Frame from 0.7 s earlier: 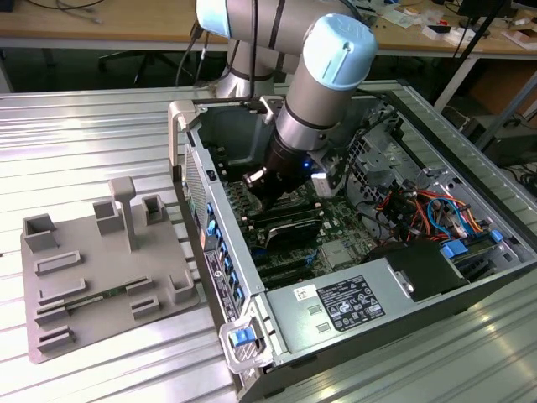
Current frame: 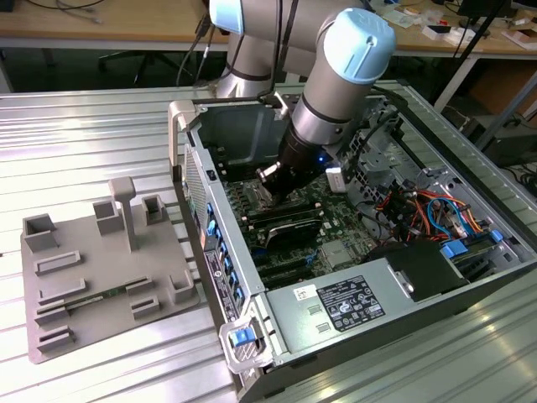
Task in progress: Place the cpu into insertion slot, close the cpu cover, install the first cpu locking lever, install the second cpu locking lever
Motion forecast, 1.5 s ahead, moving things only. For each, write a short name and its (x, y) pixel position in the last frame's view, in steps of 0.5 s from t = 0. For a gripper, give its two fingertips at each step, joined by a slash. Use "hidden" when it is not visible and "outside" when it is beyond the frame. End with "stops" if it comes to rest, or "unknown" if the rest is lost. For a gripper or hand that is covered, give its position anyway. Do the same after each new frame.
gripper: (280, 198)/(279, 198) (285, 193)/(284, 193) (288, 189)/(288, 189) (292, 184)/(291, 184)

